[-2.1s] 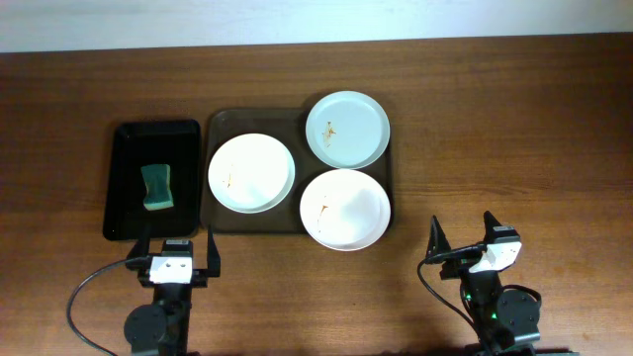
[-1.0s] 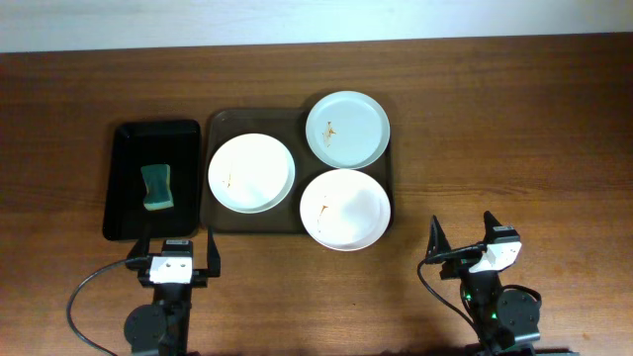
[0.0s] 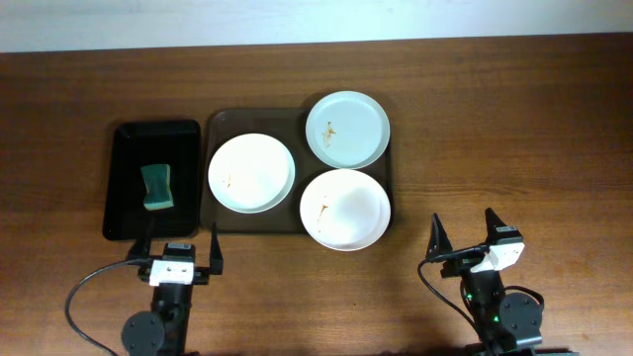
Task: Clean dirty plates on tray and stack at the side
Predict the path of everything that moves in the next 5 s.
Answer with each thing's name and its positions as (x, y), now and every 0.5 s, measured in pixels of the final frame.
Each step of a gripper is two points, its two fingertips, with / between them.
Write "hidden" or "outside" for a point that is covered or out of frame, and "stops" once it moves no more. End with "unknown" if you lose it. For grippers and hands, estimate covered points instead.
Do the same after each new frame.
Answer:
green and yellow sponge: (157, 187) (157, 187) (157, 187) (157, 187) (157, 187) (157, 187) (157, 187) (157, 187) (176, 180) (199, 171) (222, 163)
robot's left gripper: (155, 220)/(211, 223) (147, 194)/(206, 200) (137, 132)/(195, 136) (149, 136)/(204, 140) (113, 159)/(166, 141) (113, 162)/(163, 143) (123, 167)/(166, 151) (142, 185)/(166, 176) (154, 189)/(168, 185) (175, 146)/(175, 146) (226, 168)/(226, 168)
robot's right gripper: (436, 215)/(486, 209) (453, 204)/(508, 197) (437, 139)/(495, 127) (398, 94)/(448, 84) (279, 148)/(294, 147) (290, 166)/(298, 166) (288, 166)/(288, 166) (288, 166)/(289, 166) (289, 165)/(289, 165) (287, 167)/(287, 167) (284, 172)/(284, 172)

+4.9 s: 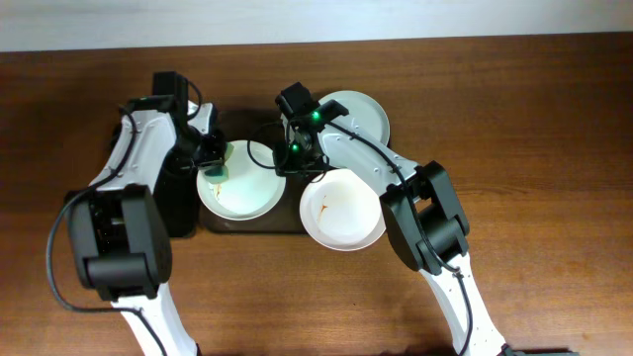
green and yellow sponge: (218, 164) (238, 161) (246, 151) (249, 134) (243, 152) (238, 159) (244, 163) (241, 154) (223, 148) (206, 141) (208, 140)
white plate: (241, 180) (258, 166) (263, 156) (259, 159) (256, 164) (253, 166) (254, 172) (264, 156) (283, 130) (302, 105) (387, 123)
robot's left gripper: (221, 160)/(221, 160) (238, 177)/(238, 177) (242, 158)/(242, 158) (255, 140)/(255, 140) (248, 170)/(248, 170) (262, 143)/(262, 143) (231, 159)/(231, 159) (237, 161)/(237, 161) (216, 133)/(216, 133) (208, 141)/(208, 141) (207, 141)/(207, 141)
robot's right gripper: (281, 174)/(282, 174) (299, 160)/(299, 160) (300, 159)/(300, 159) (299, 160)/(299, 160) (298, 161)/(298, 161) (297, 162)/(297, 162) (292, 164)/(293, 164) (295, 162)/(295, 162) (341, 126)/(341, 126) (327, 109)/(327, 109) (332, 113)/(332, 113)

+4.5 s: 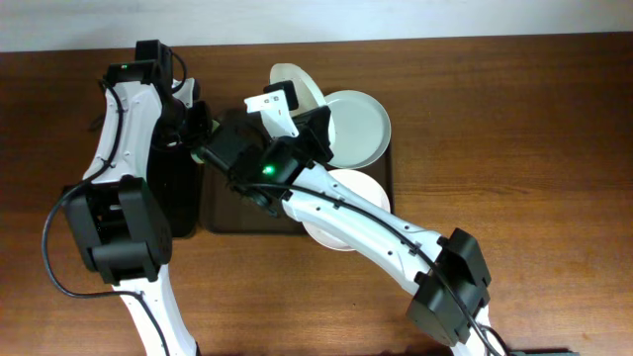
green and yellow sponge: (206, 141) (208, 140) (211, 139) (211, 138) (211, 135) (211, 135) (211, 135) (211, 135) (211, 134) (249, 161) (267, 166)
white plate: (302, 105) (387, 123) (473, 140) (467, 160) stops
pale pink plate: (345, 210) (345, 210) (345, 210) (345, 210) (339, 207) (307, 193) (276, 179) (270, 191) (267, 183) (270, 179) (270, 177)
robot's left gripper: (208, 141)/(208, 141) (207, 141)/(207, 141) (212, 140)/(212, 140) (212, 138)/(212, 138) (212, 135)/(212, 135) (212, 135)/(212, 135) (212, 135)/(212, 135) (212, 135)/(212, 135) (212, 133)/(212, 133) (253, 175)/(253, 175) (266, 160)/(266, 160)
robot's right gripper: (327, 109)/(327, 109) (332, 113)/(332, 113) (514, 154)/(514, 154) (490, 187)/(506, 201) (384, 190)/(405, 196) (378, 221)/(378, 221) (322, 180)/(322, 180) (296, 180)/(320, 180) (309, 188)/(309, 189) stops

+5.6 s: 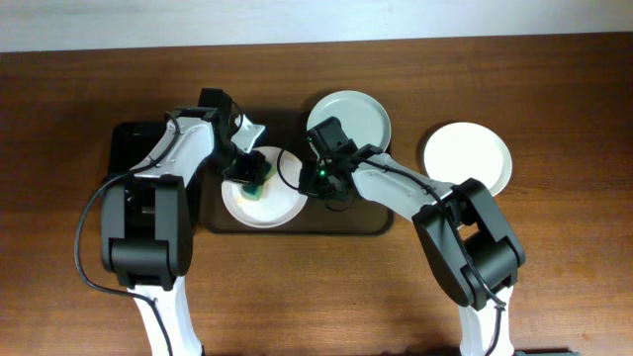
green and yellow sponge: (257, 182) (236, 169) (250, 174) (257, 167) (273, 169) (269, 174) (244, 187) (241, 169) (236, 145) stops
pale pink plate: (265, 187) (268, 179) (270, 177) (270, 176) (270, 178) (268, 180) (265, 188) (265, 181) (276, 177) (347, 140) (374, 109)
robot's left gripper: (261, 180)/(261, 180) (234, 171)/(234, 171) (254, 176)/(254, 176) (274, 153)/(274, 153) (259, 176)/(259, 176) (251, 169)/(251, 169) (254, 180)/(254, 180) (231, 169)/(231, 169) (225, 141)/(225, 141) (234, 143)/(235, 143) (235, 138)/(237, 138)
robot's right gripper: (306, 188)/(307, 188) (308, 185)/(309, 185) (309, 185)/(309, 185) (311, 181)/(311, 182) (309, 184)/(310, 185) (305, 185)/(305, 185) (309, 184)/(309, 184) (305, 185)/(305, 185) (307, 188)/(307, 188) (400, 145)/(400, 145) (418, 107)/(418, 107)

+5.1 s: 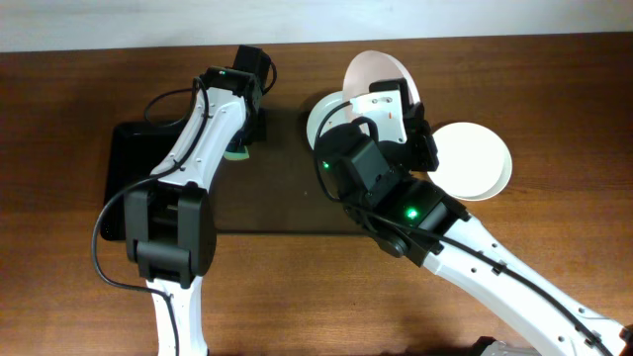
green and yellow sponge: (239, 141) (240, 139) (241, 137) (242, 137) (242, 137) (242, 137) (249, 137) (259, 136) (268, 136) (274, 138) (278, 137)
pale pink plate: (382, 101) (425, 134) (464, 153) stops
pale blue plate: (348, 130) (348, 130) (348, 130) (348, 130) (317, 157) (295, 176) (294, 170) (293, 159) (291, 153) stops
robot's left gripper: (235, 138)/(237, 138) (237, 134)/(239, 134) (238, 133)/(239, 133) (240, 133)/(241, 133) (240, 133)/(242, 133) (240, 133)/(241, 133) (240, 133)/(242, 133) (241, 133)/(242, 133) (273, 144)/(273, 144) (279, 168)/(279, 168) (282, 146)/(282, 146)
robot's right gripper: (418, 107)/(419, 107) (535, 143)/(535, 143) (482, 165)/(507, 182) (365, 149)/(378, 153) (332, 188)/(340, 189) (320, 154)/(338, 149) (331, 166)/(331, 166) (337, 150)/(340, 150) (326, 157)/(327, 157) stops

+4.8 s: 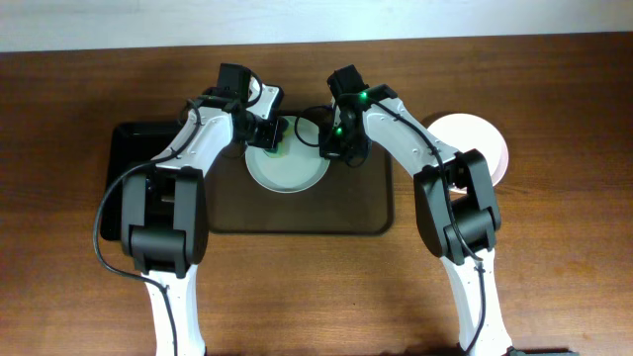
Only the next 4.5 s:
green and yellow sponge: (278, 138) (278, 134) (270, 156) (281, 153) (281, 141) (254, 150) (250, 140) (247, 130) stops
pale blue plate: (288, 154) (287, 157) (287, 158) (287, 158) (282, 153) (280, 158) (308, 141) (337, 124) (372, 120) (411, 125)
robot's left gripper: (280, 135)/(280, 135) (278, 130)/(278, 130) (273, 153)/(273, 153) (286, 153)/(286, 153) (280, 139)/(280, 139) (259, 148)/(259, 148) (232, 113)/(232, 113) (246, 116)/(246, 116) (245, 122)/(245, 122) (246, 122)/(246, 122)
robot's right gripper: (327, 157)/(327, 157) (327, 156)/(327, 156) (326, 157)/(326, 157) (326, 157)/(326, 157) (319, 156)/(319, 156) (319, 157)/(319, 157) (323, 161)/(324, 161) (388, 134)/(388, 134) (383, 129)/(384, 129) (385, 137)/(386, 137)

